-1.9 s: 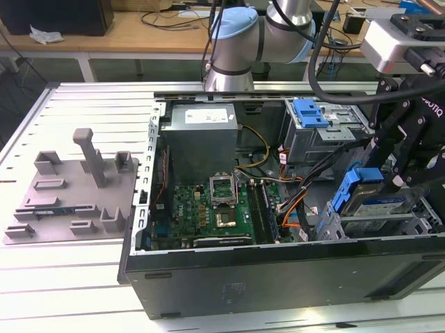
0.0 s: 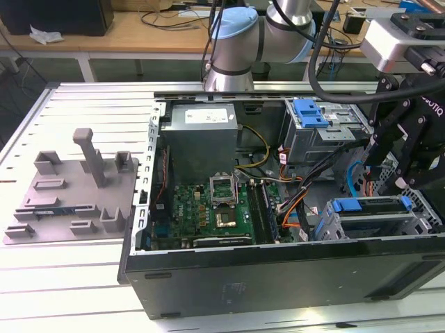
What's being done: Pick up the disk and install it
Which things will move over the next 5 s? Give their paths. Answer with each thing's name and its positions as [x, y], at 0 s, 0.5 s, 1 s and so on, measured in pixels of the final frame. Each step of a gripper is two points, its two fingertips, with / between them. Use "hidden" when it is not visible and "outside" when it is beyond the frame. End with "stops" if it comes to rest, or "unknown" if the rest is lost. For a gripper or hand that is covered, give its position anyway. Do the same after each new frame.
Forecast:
gripper: [372, 163]/[387, 189] [372, 163]/[387, 190] [372, 164]/[388, 190] [372, 164]/[388, 190] [366, 157]/[382, 180] [361, 150]/[377, 171] [356, 141]/[371, 159] [354, 133]/[368, 150] [361, 134]/[377, 150] [373, 135]/[390, 151] [383, 135]/[401, 151]

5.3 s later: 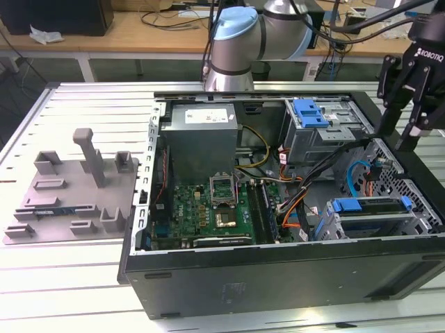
gripper: [384, 134]/[402, 149] [386, 133]/[404, 147] [386, 136]/[403, 150] [383, 141]/[397, 154] [382, 143]/[395, 156] [384, 144]/[398, 156] [383, 143]/[397, 154] [384, 145]/[398, 156] [385, 149]/[400, 158] [383, 150]/[397, 159] [381, 152]/[395, 160]

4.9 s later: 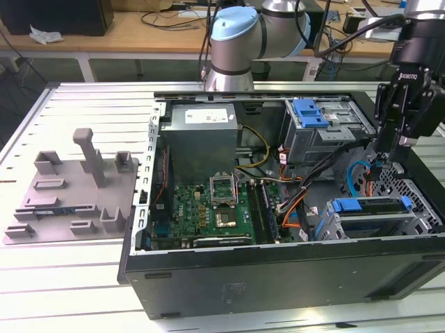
gripper: [382, 151]/[396, 160] [381, 154]/[394, 161] [382, 157]/[391, 161] [380, 161]/[389, 165] [381, 161]/[390, 165] [381, 161]/[390, 165] [381, 162]/[389, 165] stops

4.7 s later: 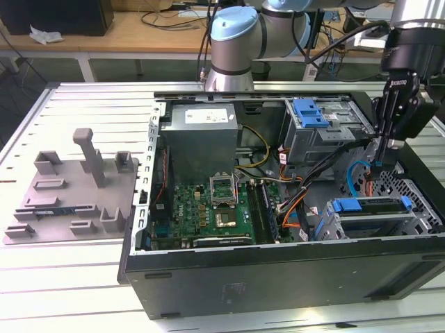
black power connector with orange wires: [385, 164] [385, 169] [385, 173] [385, 177] [385, 181] [386, 187] [388, 193] [390, 196] [390, 197] [390, 196] [387, 191]
gripper: [384, 162]/[386, 163] [384, 165]/[386, 166] [384, 168]/[386, 170] [385, 174]/[387, 175] [385, 177]/[388, 179] [387, 182]/[389, 184] [389, 187]/[391, 190] [390, 191]/[393, 193] [391, 191]/[393, 193] [391, 188]/[393, 191] [388, 185]/[390, 187]

